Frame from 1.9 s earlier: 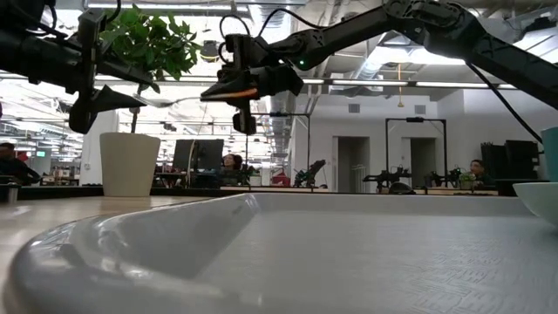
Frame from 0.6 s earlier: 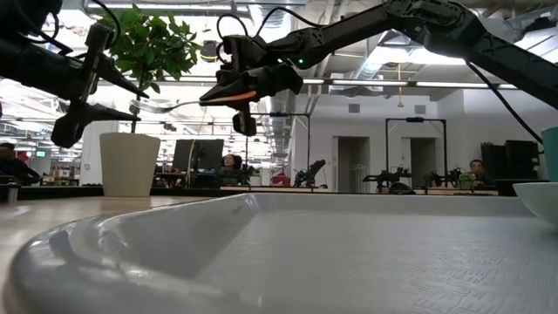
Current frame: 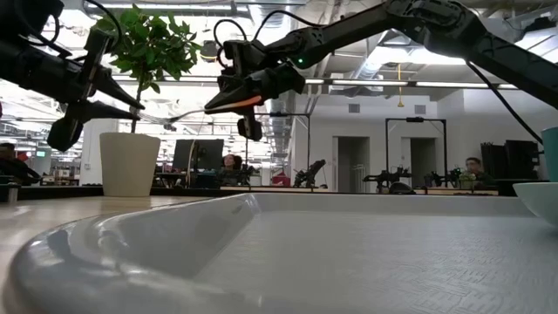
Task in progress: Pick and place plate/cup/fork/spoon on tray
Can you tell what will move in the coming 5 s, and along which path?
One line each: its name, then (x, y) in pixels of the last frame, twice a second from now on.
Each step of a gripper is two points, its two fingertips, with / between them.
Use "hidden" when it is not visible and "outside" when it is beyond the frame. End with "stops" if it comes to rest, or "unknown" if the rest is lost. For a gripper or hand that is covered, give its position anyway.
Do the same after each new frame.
fork with orange handle: (199, 111) (196, 106) (196, 108) (195, 112) (197, 111) (207, 101) (257, 77) (289, 65) (295, 53) (314, 35) (317, 38)
robot's left gripper: (141, 117)/(144, 110) (141, 117)/(143, 111) (141, 117)/(141, 117) (139, 121)/(139, 121) (138, 122)/(138, 122) (146, 100)/(146, 100) (205, 89)/(205, 89) (240, 61)/(240, 61) (247, 47)/(247, 47) (259, 39)/(259, 39) (262, 41)/(262, 41)
robot's right gripper: (208, 106)/(208, 107) (203, 103)/(203, 104) (201, 102)/(202, 105) (200, 99)/(203, 112) (212, 104)/(216, 121) (252, 57)/(253, 75) (303, 22)/(303, 38) (306, 29)/(303, 48) (318, 13)/(315, 32) outside/(299, 7) (282, 19)/(279, 35)

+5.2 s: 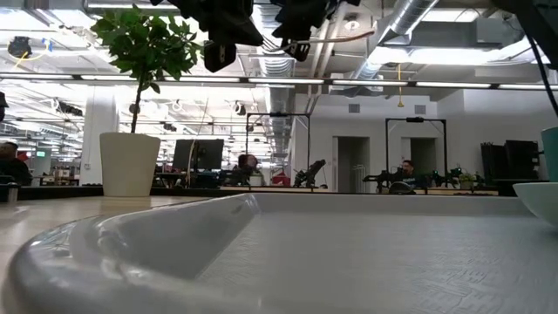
fork with orange handle: (317, 41) (310, 43) (308, 45) (307, 48) (328, 45) (373, 33) (406, 62) (437, 123) (450, 147) (444, 185) (457, 213)
robot's left gripper: (262, 42)/(262, 42) (266, 42)/(266, 42) (267, 45)/(267, 45) (267, 46)/(267, 46) (266, 54)/(267, 50) (247, 34)/(250, 26) (243, 33)/(247, 26) (239, 38)/(244, 31) (234, 45)/(239, 40) (232, 49)/(236, 44) (231, 50)/(236, 45)
robot's right gripper: (278, 23)/(275, 39) (267, 28)/(265, 44) (275, 39)/(273, 53) (272, 47)/(271, 49) (285, 48)/(285, 49) (347, 40)/(348, 40) (377, 80)/(377, 80) (381, 103)/(381, 103) (366, 109)/(366, 109) (371, 151)/(371, 151) (379, 168)/(379, 169)

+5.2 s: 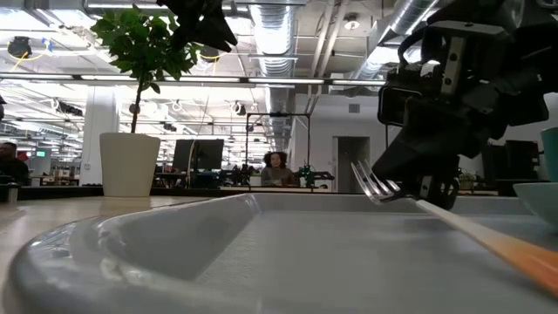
fork with orange handle: (462, 224) (462, 224) (464, 228) (463, 233) (463, 238) (462, 242) stops
robot's left gripper: (231, 50)/(236, 45) (231, 50)/(236, 45) (231, 50)/(236, 45) (231, 50)/(236, 45) (231, 50)/(236, 45) (231, 50)/(236, 45) (231, 50)/(236, 45) (227, 57)/(231, 52) (243, 114)/(248, 111) (232, 109)/(237, 104) (247, 138)/(256, 130)
robot's right gripper: (380, 171)/(380, 171) (381, 172)/(381, 174) (384, 175)/(384, 184) (387, 181)/(387, 190) (388, 181)/(387, 191) (386, 172)/(386, 200) (372, 171)/(374, 197) (354, 142)/(360, 163) (353, 136)/(355, 143) (305, 147)/(302, 147) (380, 115)/(378, 121)

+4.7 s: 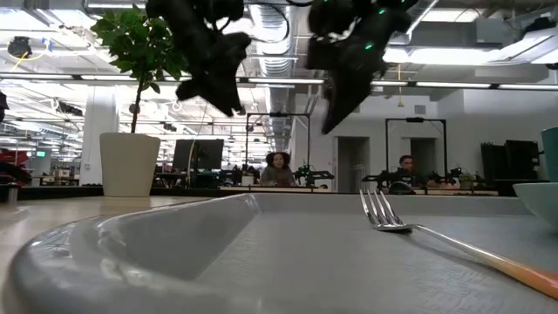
robot's left gripper: (234, 116)/(239, 112) (246, 143)/(258, 134) (266, 190)/(281, 185) (272, 215)/(279, 215) (289, 194)/(290, 194) (295, 109)/(295, 109) (286, 1)/(286, 1) outside outside stops
robot's right gripper: (328, 131)/(325, 134) (395, 120)/(395, 126) (405, 117)/(405, 124) (410, 120)/(410, 126) (407, 118)/(407, 125) (402, 104)/(401, 111) outside/(356, 9) outside outside outside outside

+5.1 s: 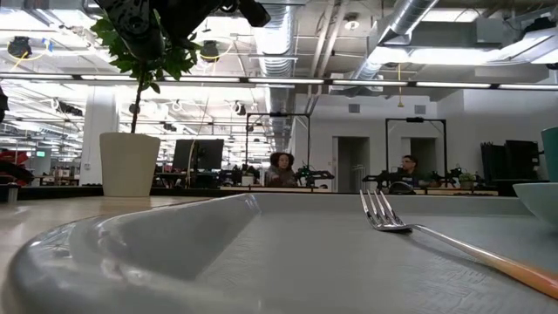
spoon with orange handle: hidden hidden (387, 39) (371, 52) (380, 55) (345, 142) (359, 192) (366, 220) (371, 239) (373, 244) (372, 244)
robot's left gripper: outside outside outside outside (254, 19)/(249, 7) (243, 36)/(239, 25) (242, 40)/(239, 29) stops
robot's right gripper: outside outside (369, 5)/(368, 5) (355, 63)/(355, 63) (342, 87)/(342, 87) (316, 137)/(316, 138) (330, 162)/(330, 163) (341, 166)/(341, 166) (331, 184)/(331, 184) (334, 183)/(335, 186) (333, 180)/(337, 191)

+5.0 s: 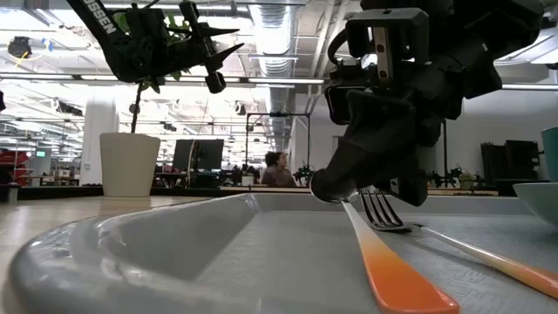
spoon with orange handle: (372, 244) (369, 243) (374, 252) (372, 257) stops
robot's left gripper: (243, 42)/(240, 31) (243, 42)/(240, 31) (244, 46)/(241, 35) (244, 46)/(241, 35) (244, 45)/(240, 34) (245, 24)/(241, 13) (253, 32)/(248, 21) (246, 42)/(241, 30) (231, 19)/(228, 6) (226, 44)/(223, 31) (196, 81)/(193, 68)
robot's right gripper: (333, 180)/(337, 191) (331, 170)/(339, 199) (336, 170)/(340, 198) (333, 172)/(337, 200) (311, 116)/(315, 148) (347, 10)/(344, 33) outside/(395, 10) (406, 8)/(398, 30) outside outside/(445, 6) (447, 23)/(434, 43)

